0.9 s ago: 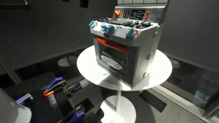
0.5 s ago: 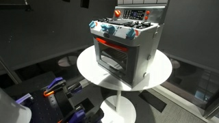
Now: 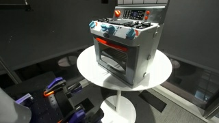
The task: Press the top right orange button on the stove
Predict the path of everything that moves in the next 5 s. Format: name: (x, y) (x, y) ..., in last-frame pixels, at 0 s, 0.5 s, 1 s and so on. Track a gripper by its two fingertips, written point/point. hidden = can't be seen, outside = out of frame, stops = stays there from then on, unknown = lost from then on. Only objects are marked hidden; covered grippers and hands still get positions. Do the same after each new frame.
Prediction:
black two-finger gripper: (88, 0)/(105, 3) outside (127, 1)/(143, 3) (138, 6)/(153, 8) (144, 8)/(158, 10) (146, 9)/(160, 11) (145, 10)/(160, 12) (144, 12)/(158, 14) (145, 13)/(158, 16) (146, 14)/(160, 16) (147, 14)/(160, 16)

